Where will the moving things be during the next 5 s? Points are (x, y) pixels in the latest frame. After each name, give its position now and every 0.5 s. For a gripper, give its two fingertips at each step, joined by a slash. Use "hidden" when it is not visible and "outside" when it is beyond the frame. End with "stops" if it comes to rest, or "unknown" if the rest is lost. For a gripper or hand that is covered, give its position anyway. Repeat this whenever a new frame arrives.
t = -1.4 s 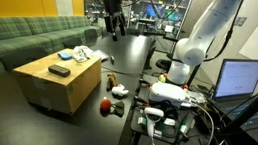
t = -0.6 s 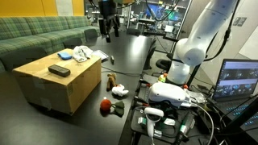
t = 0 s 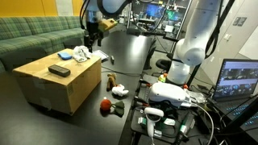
crumpled white cloth: (82, 54) (82, 54) (82, 54) (82, 54) (82, 54) (83, 54) (85, 51) (95, 47) (114, 43) (125, 52) (126, 60)
gripper: (99, 46)/(91, 52) (94, 50)/(86, 55) (91, 53)/(82, 56) (87, 51)/(77, 54) (88, 57)/(78, 60) (87, 58)/(82, 59) (86, 56)/(86, 56) (96, 47)/(96, 47) (114, 39)/(114, 39) (125, 49)/(125, 49) (126, 59)/(126, 59)

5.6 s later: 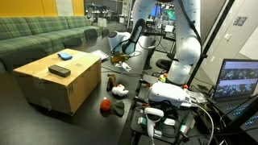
crumpled white cloth: (123, 64) (123, 72) (123, 78) stops
brown plush animal: (111, 81) (111, 81) (111, 81) (111, 81) (111, 81) (111, 81) (111, 82) (110, 82) (109, 79) (107, 69) (100, 55)
gripper: (122, 64)/(120, 64) (120, 67)/(113, 69) (118, 73)/(111, 78) (117, 78)/(112, 82) (115, 79)/(111, 84) (115, 80)/(111, 85) (112, 82)/(109, 86) (111, 84)/(110, 85) (110, 81)/(109, 81) (109, 70)/(109, 70) (103, 54)/(102, 54)

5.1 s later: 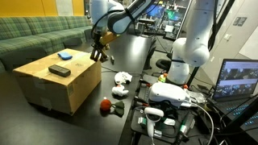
brown plush animal: (100, 53) (94, 52) (93, 59) (89, 59) (81, 51) (81, 54) stops
gripper: (101, 52)/(100, 52) (93, 50)/(92, 51) (92, 61)/(91, 62) (87, 60)/(86, 60) (80, 51)/(79, 51) (79, 55)/(78, 55) (80, 59)/(77, 60) (75, 62)/(65, 66) (68, 59)/(53, 65) (59, 54)/(44, 60) (57, 52)/(41, 56)

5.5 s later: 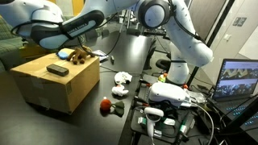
gripper: (57, 52)/(40, 54) (58, 54)/(42, 59) (61, 57)/(47, 63) (65, 57)/(54, 66) (76, 58)/(70, 65) (85, 56)/(78, 62) (85, 48)/(77, 51) (80, 50)/(70, 52) (76, 51)/(66, 55) (77, 54)/(70, 61) (74, 55)/(67, 62)

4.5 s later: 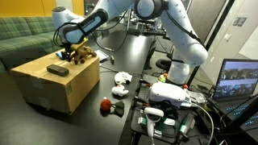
blue sponge: (63, 55) (62, 55) (62, 55) (61, 55) (61, 56) (61, 56) (58, 56) (52, 58) (57, 51) (80, 45) (99, 49)
gripper: (77, 54)/(70, 61) (75, 55)/(68, 62) (65, 55)/(57, 62) (66, 54)/(58, 61) (67, 55)/(58, 61) (65, 57)/(60, 60) (60, 60)/(58, 61) (53, 61)/(52, 62) (61, 54)/(60, 55) (84, 49)/(83, 50) (105, 53)/(104, 54)

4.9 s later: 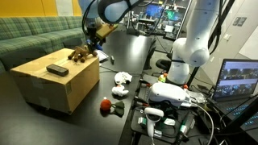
blue sponge: (95, 46) (108, 59) (108, 73) (107, 73) (105, 80) (105, 91) stops
gripper: (100, 50)/(99, 51) (113, 63)/(112, 64) (112, 77)/(112, 77) (111, 78)/(110, 79) (110, 77)/(108, 79) (112, 74)/(107, 79) (118, 72)/(114, 78) (125, 77)/(122, 82) (124, 84)/(122, 89) (123, 87)/(120, 93) (124, 90)/(121, 96)

